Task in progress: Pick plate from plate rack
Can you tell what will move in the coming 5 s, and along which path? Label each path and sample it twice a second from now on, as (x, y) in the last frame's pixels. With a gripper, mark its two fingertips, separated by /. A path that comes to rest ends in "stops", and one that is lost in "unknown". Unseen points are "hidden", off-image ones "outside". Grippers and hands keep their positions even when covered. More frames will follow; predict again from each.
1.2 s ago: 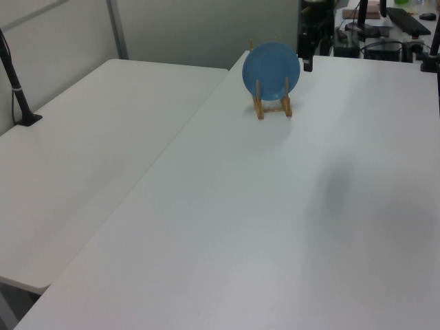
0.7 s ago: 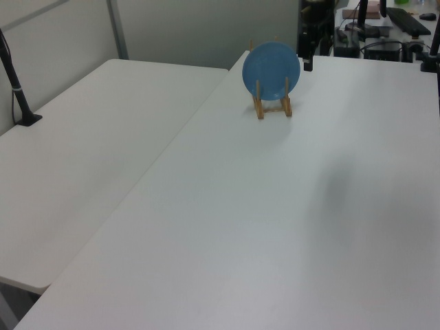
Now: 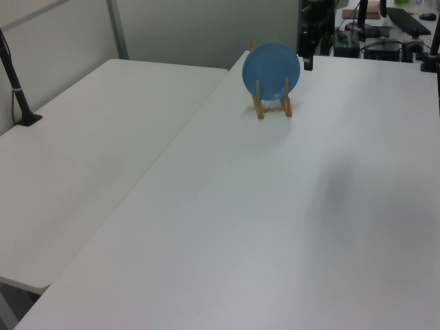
blue plate: (271, 71) (271, 71) (271, 71) (271, 71) (271, 71) (271, 71) (271, 71) (272, 70) (272, 67) (272, 58) (275, 34)
gripper: (324, 55)/(309, 70) (323, 55)/(309, 70) (316, 49)/(300, 62) (310, 34)/(293, 47) (299, 32)/(283, 47) (301, 34)/(290, 44) (300, 44)/(291, 52) (298, 48)/(292, 53) (296, 49)/(293, 51) (296, 44)/(295, 45) (299, 18)/(298, 18)

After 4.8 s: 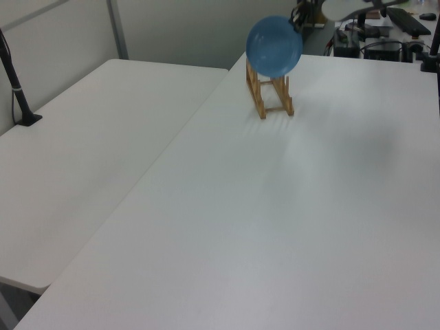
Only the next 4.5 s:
blue plate: (274, 46) (270, 34) (266, 43) (280, 82) (323, 126) (341, 146) (343, 154) stops
gripper: (298, 29)/(297, 30) (296, 12)/(295, 12) (290, 29)/(289, 30) (302, 65)/(301, 66) (327, 105)/(327, 106) (336, 130)/(336, 131) (334, 131)/(339, 136) (325, 107)/(329, 117) (324, 70)/(320, 84) (324, 52)/(312, 68)

